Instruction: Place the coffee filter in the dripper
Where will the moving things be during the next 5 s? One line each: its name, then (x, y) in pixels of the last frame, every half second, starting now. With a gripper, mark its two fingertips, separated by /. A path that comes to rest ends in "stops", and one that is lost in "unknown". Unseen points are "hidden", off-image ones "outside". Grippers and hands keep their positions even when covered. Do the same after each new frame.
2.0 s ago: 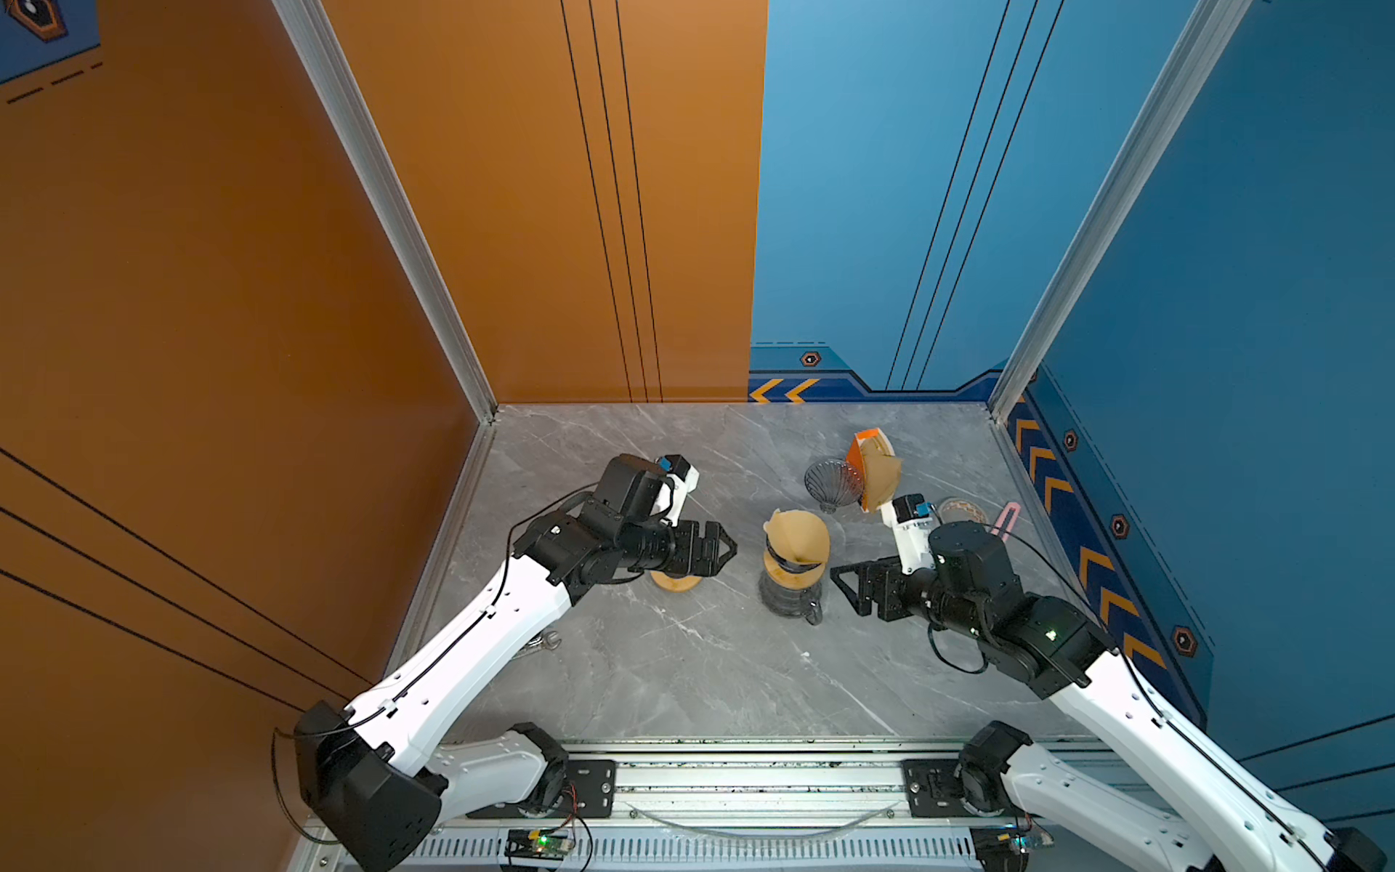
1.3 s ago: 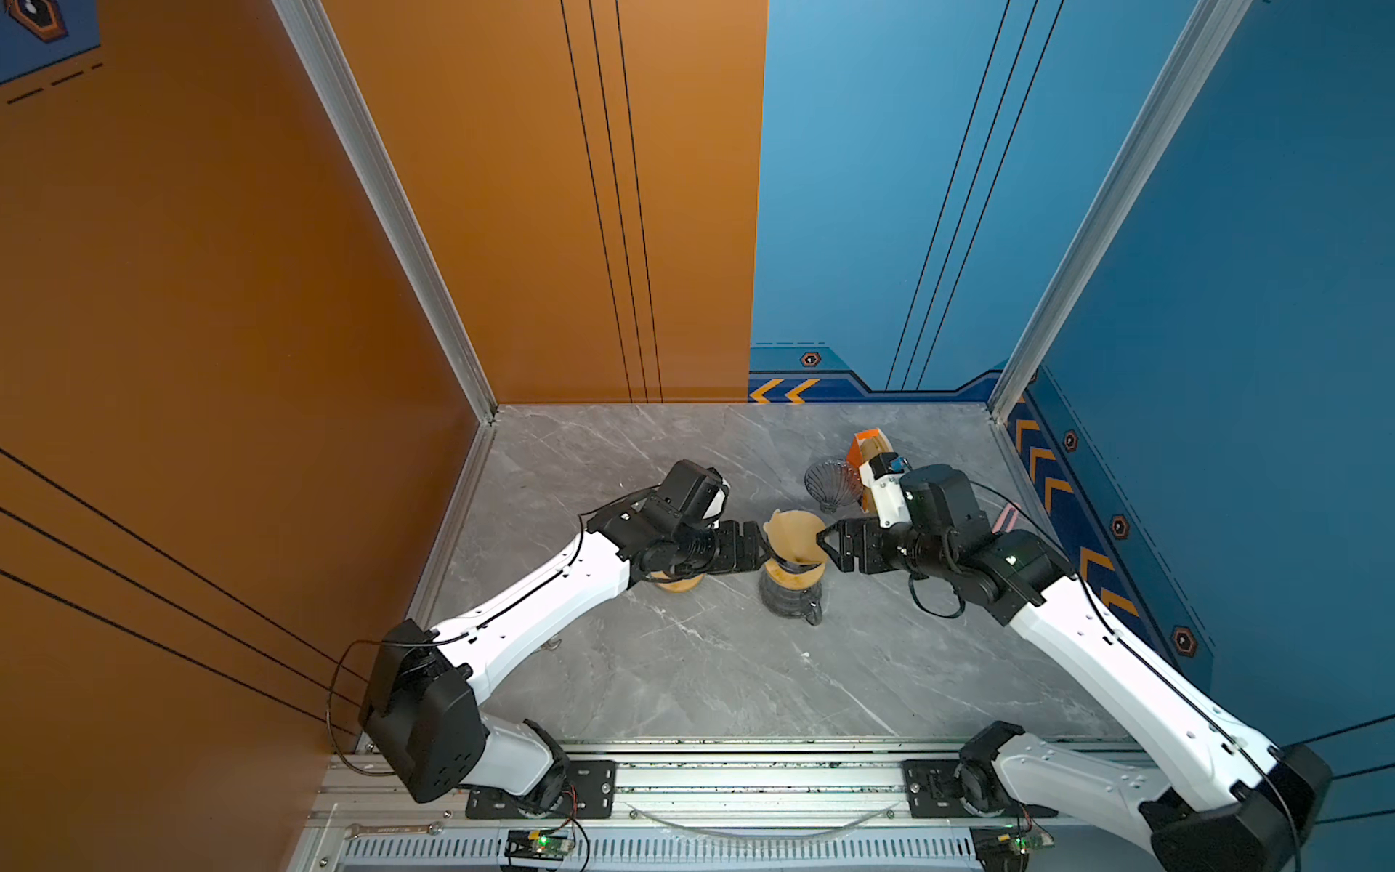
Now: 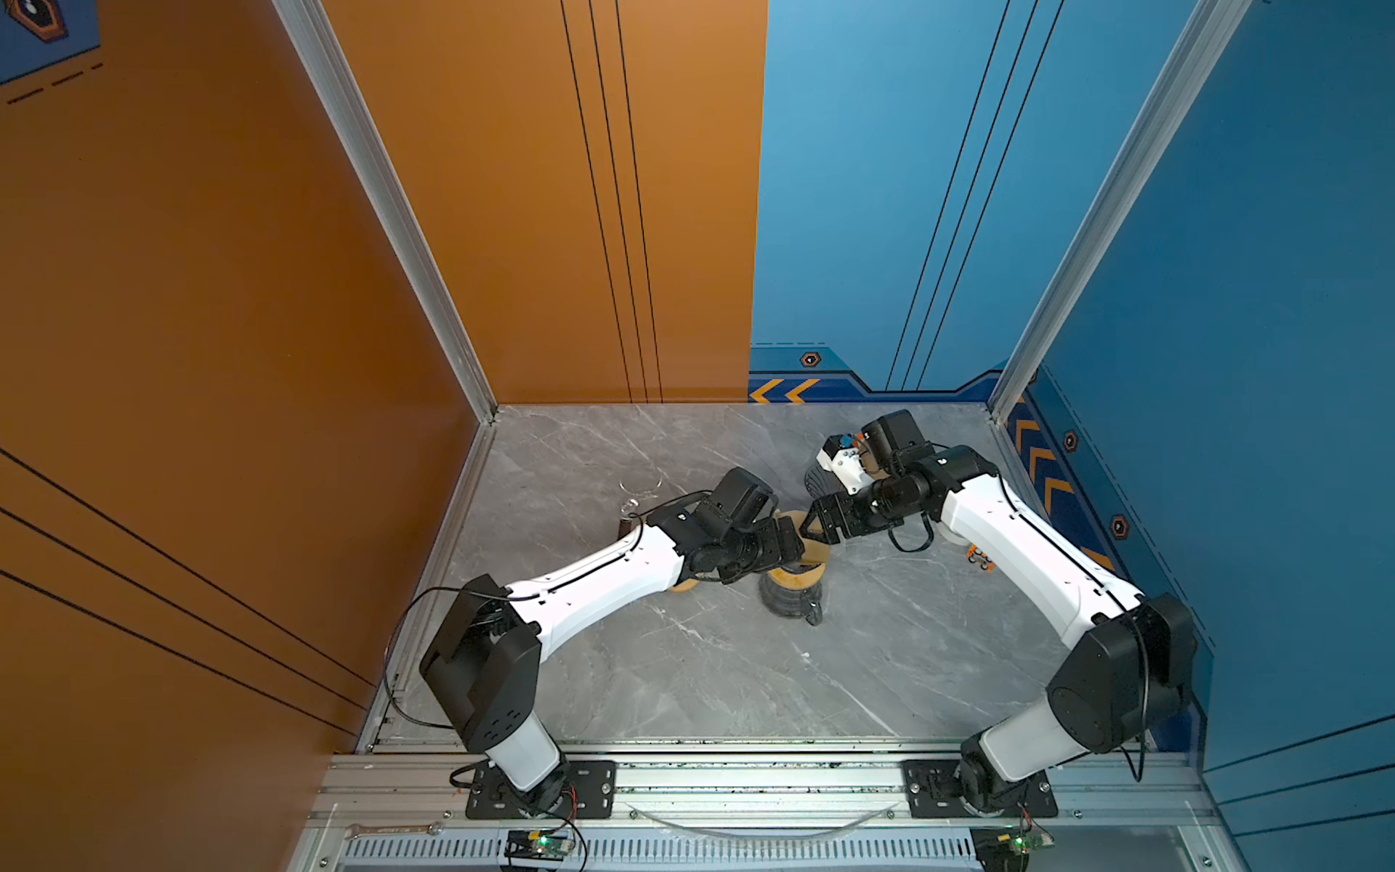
robot's left gripper: (757, 564)/(803, 548) (750, 566)/(801, 550) (741, 567)/(793, 554) (739, 565)/(791, 552) (737, 563)/(789, 550) (734, 562)/(786, 550) (732, 562)/(784, 549) (732, 562)/(783, 548) (734, 555)/(786, 542) (733, 547)/(785, 533) (673, 532)/(725, 520)
robot's right gripper: (804, 532)/(842, 522) (804, 538)/(843, 526) (796, 543)/(841, 528) (798, 544)/(844, 529) (799, 547)/(845, 532) (800, 546)/(847, 532) (801, 548)/(848, 533) (801, 547)/(848, 533) (800, 538)/(847, 524) (809, 527)/(857, 513) (832, 558)/(879, 543)

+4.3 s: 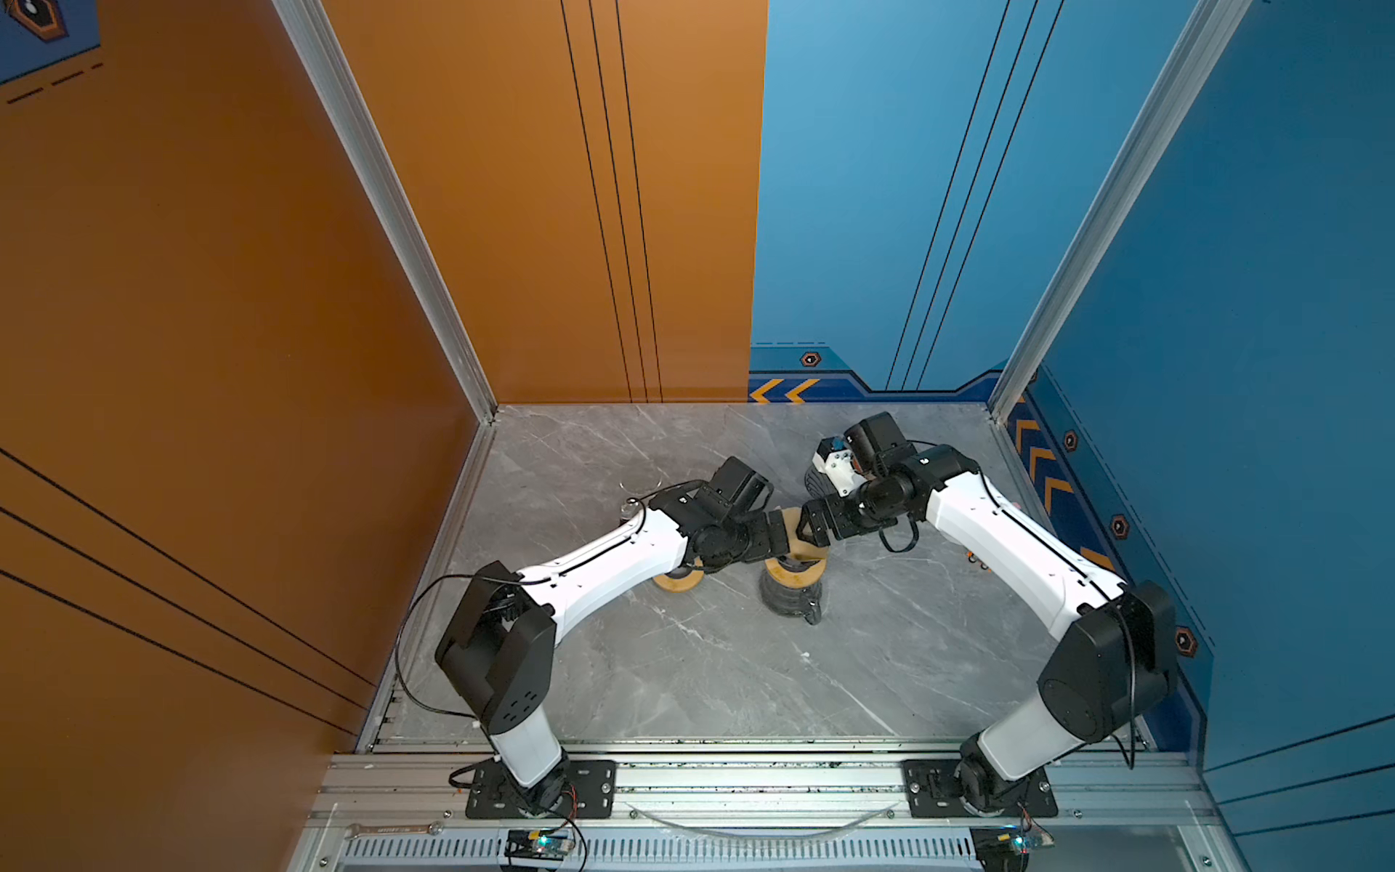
robot's left gripper: (734, 555)/(786, 541) (717, 522)/(769, 509) (628, 573)/(677, 552) (625, 587)/(661, 562) (638, 576)/(667, 555) (641, 578)/(666, 559) (648, 575)/(668, 561) (655, 572)/(671, 559) (660, 565)/(671, 556) (668, 558)/(676, 552) (678, 551)/(683, 548)
robot's right gripper: (801, 534)/(849, 520) (826, 538)/(873, 524) (833, 583)/(877, 565) (814, 623)/(853, 601) stops

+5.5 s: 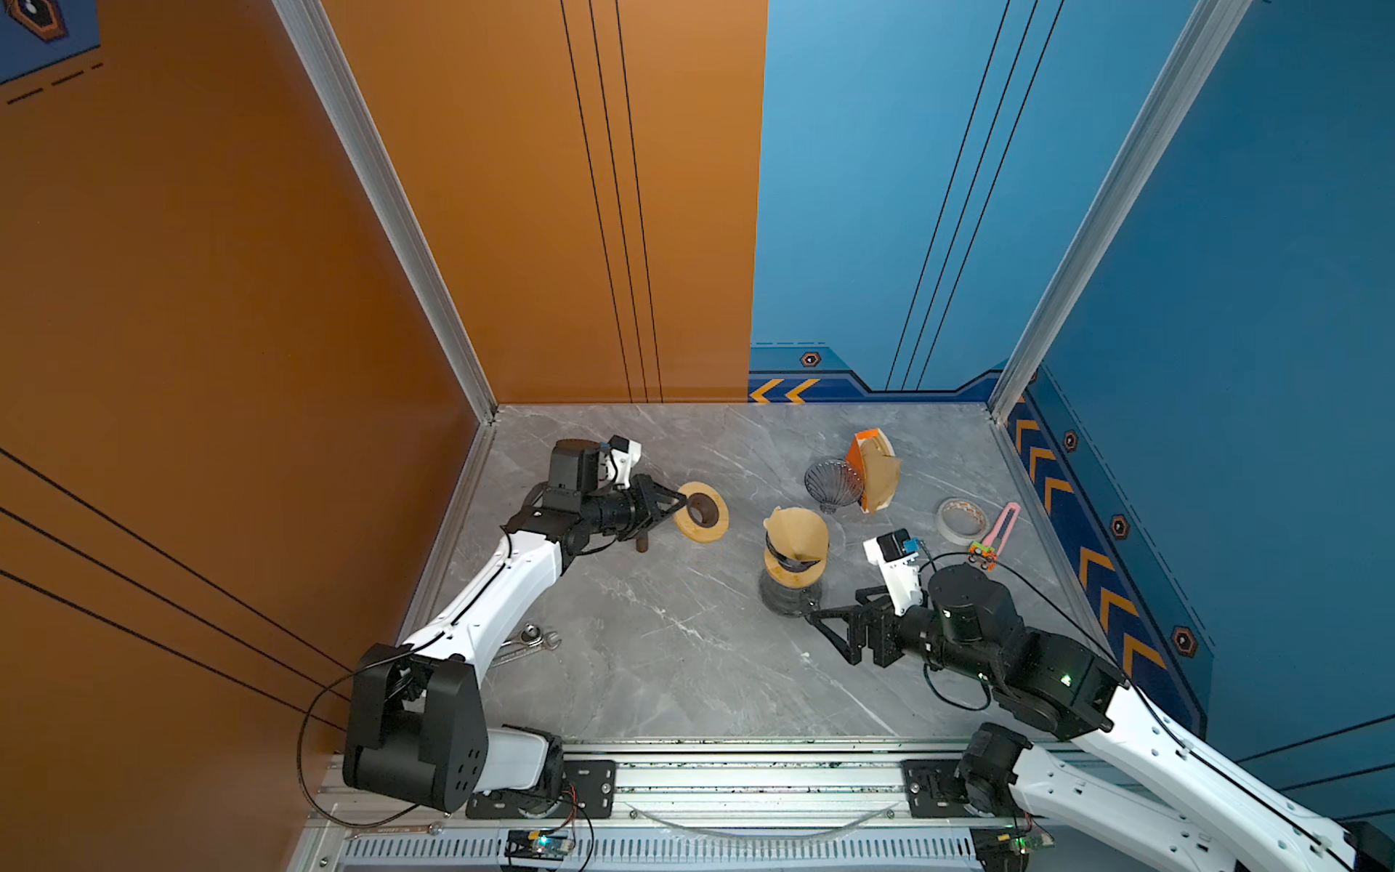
wooden ring holder: (700, 512) (660, 473) (654, 470) (648, 469) (645, 469) (641, 469) (639, 471) (639, 471) hidden hidden hidden
robot's left gripper: (681, 504)/(685, 500) (641, 470)/(644, 466) (634, 469)/(636, 464) (629, 464)/(632, 459) (623, 466)/(626, 459) (616, 472)/(620, 462) (599, 480)/(605, 465) (616, 492)/(629, 478) (688, 457)/(707, 455) (704, 478)/(745, 491) (697, 478)/(740, 496)
robot's right gripper: (814, 616)/(855, 596) (802, 592)/(842, 572) (798, 588)/(839, 568) (798, 588)/(839, 568) (798, 589)/(839, 569) (800, 593)/(842, 572) (803, 595)/(845, 574) (818, 581)/(864, 566) (863, 539)/(901, 543) (868, 519)/(898, 533) (871, 505)/(897, 522)

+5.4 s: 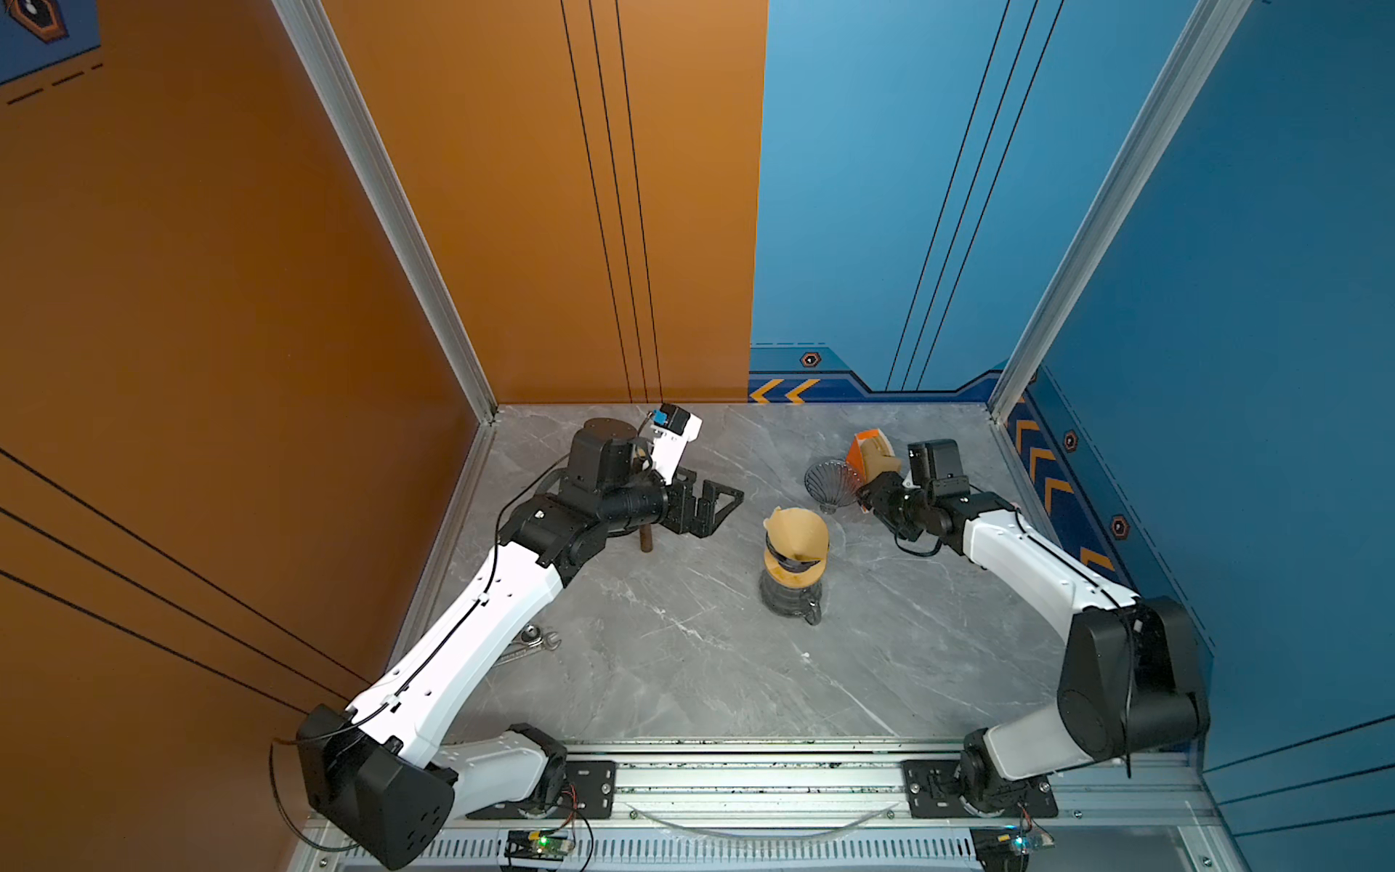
ribbed grey glass dripper: (830, 482) (830, 482) (830, 482) (830, 482) (831, 483) (833, 484) (834, 482) (836, 476) (838, 470) (834, 455) (810, 437)
robot's right gripper: (860, 493)/(880, 511) (854, 489)/(869, 506) (848, 489)/(862, 506) (846, 496)/(857, 509) (846, 495)/(854, 505) (846, 497)/(852, 504) (847, 497)/(851, 502) (849, 498)/(851, 501) (854, 486)/(857, 489) (860, 464)/(864, 466) (833, 431)/(838, 432)

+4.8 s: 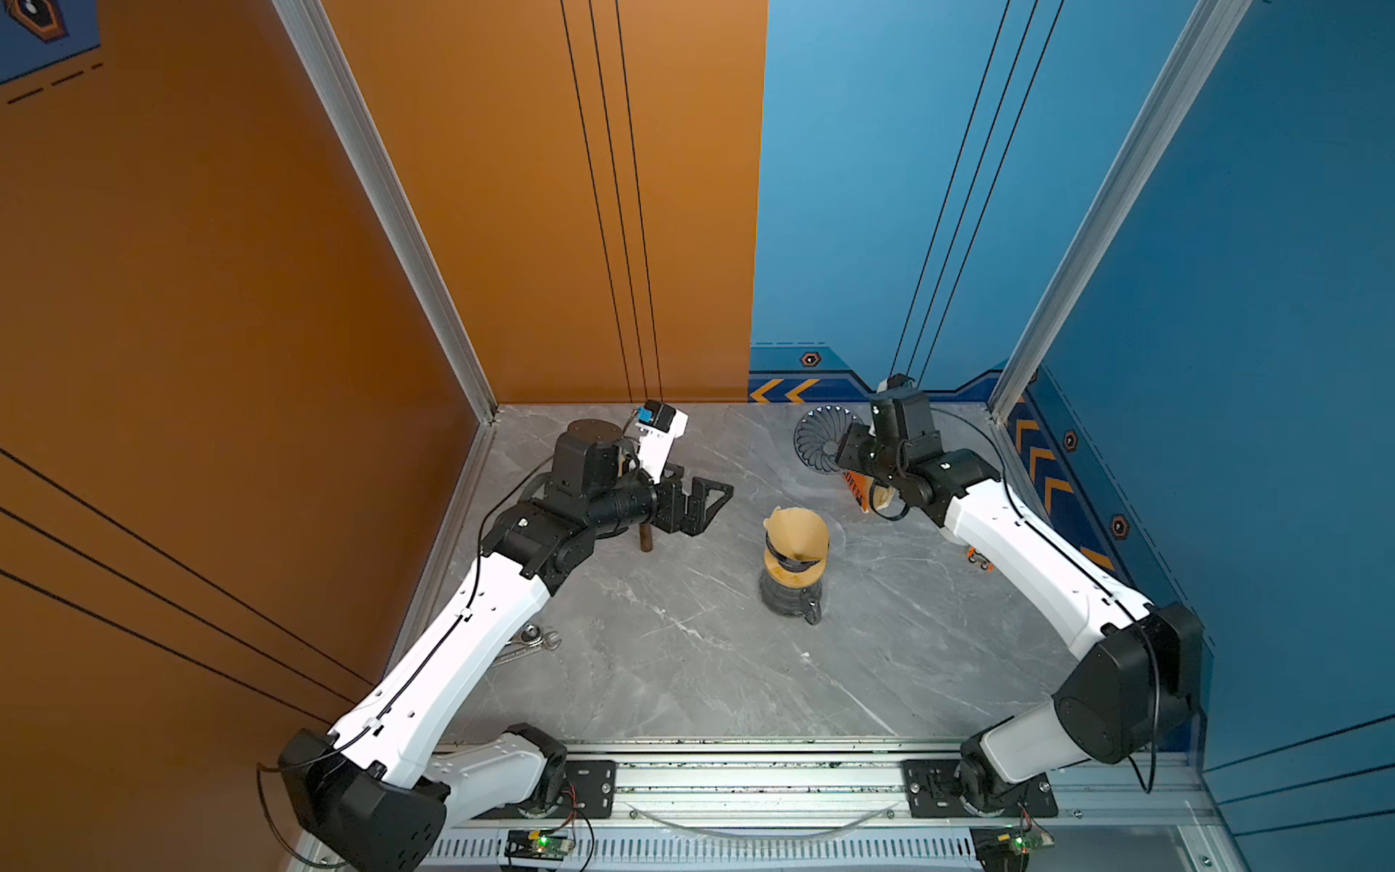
ribbed grey glass dripper: (826, 438) (785, 436) (739, 467) (735, 471) (726, 480) (721, 484) (719, 488) (719, 488) (698, 474) (645, 456) (630, 447)
robot's left gripper: (685, 473)/(731, 492) (683, 469)/(729, 481) (688, 471)/(725, 476) (694, 473)/(717, 473) (701, 474)/(715, 475) (704, 479)/(709, 479) (706, 486)/(709, 486) (707, 487)/(710, 487) (683, 477)/(686, 477) (628, 466)/(631, 465) (613, 459)/(616, 457)
robot's right gripper: (848, 441)/(852, 442) (809, 429)/(814, 429) (763, 453)/(769, 452) (757, 458)/(762, 457) (741, 467)/(746, 465) (737, 470)/(742, 468) (726, 474)/(744, 468) (729, 495)/(764, 481) (779, 551)/(826, 523) (807, 571)/(852, 539) (820, 579)/(864, 546)

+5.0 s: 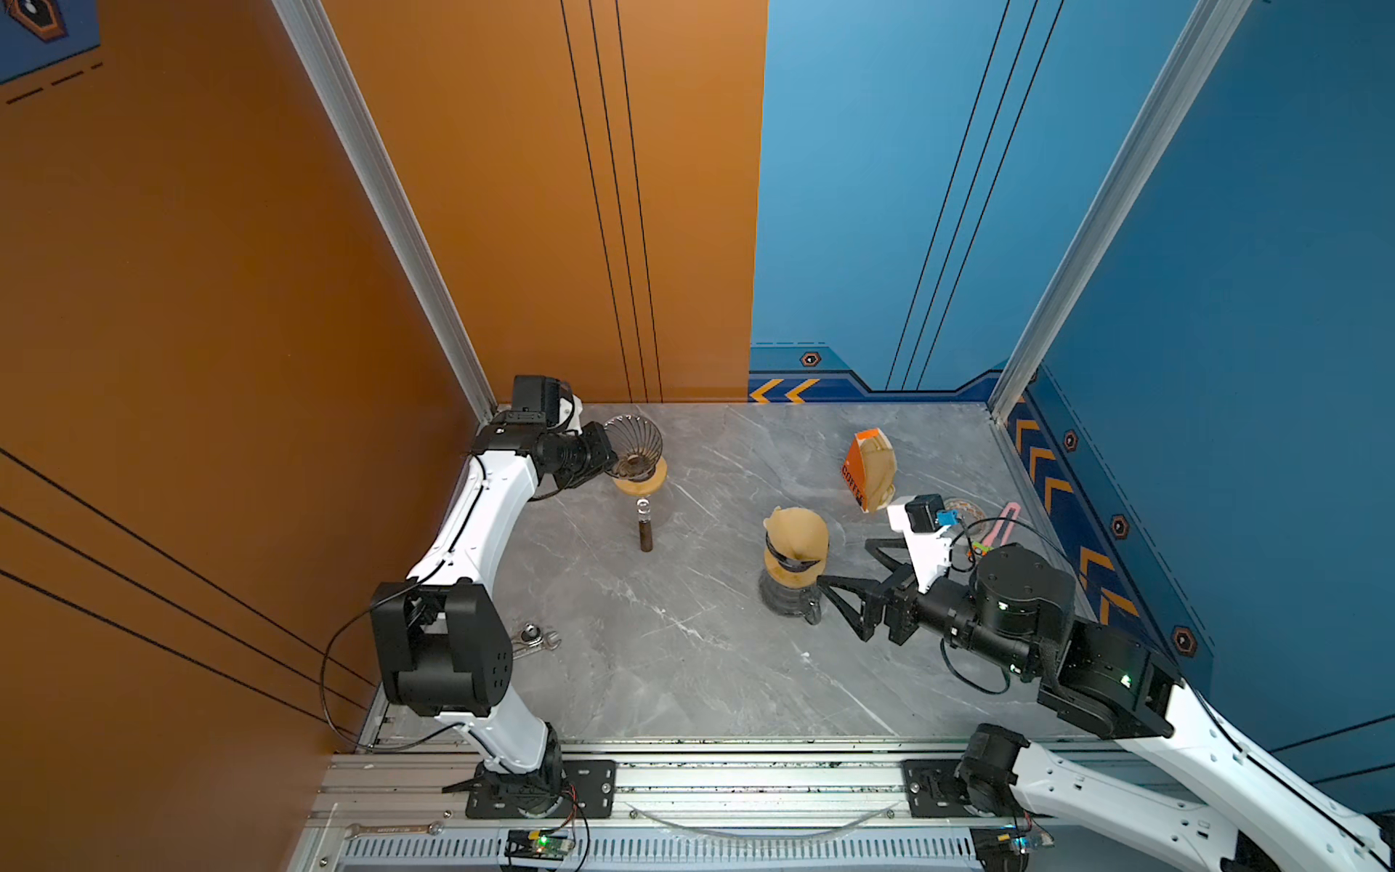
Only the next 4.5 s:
robot's left gripper: (613, 459)/(616, 457) (615, 454)/(618, 452) (617, 459)/(620, 457) (619, 460)/(621, 458) (619, 463)/(621, 461) (619, 465)/(625, 461) (614, 466)/(627, 457) (585, 456)/(627, 428) (595, 495)/(643, 487) (661, 508)/(704, 515)
robot's right gripper: (820, 579)/(864, 546) (817, 584)/(860, 552) (816, 585)/(860, 554) (816, 584)/(860, 554) (816, 586)/(860, 557) (818, 588)/(861, 558) (818, 587)/(862, 558) (814, 557)/(855, 537) (859, 507)/(882, 505) (885, 490)/(898, 492)

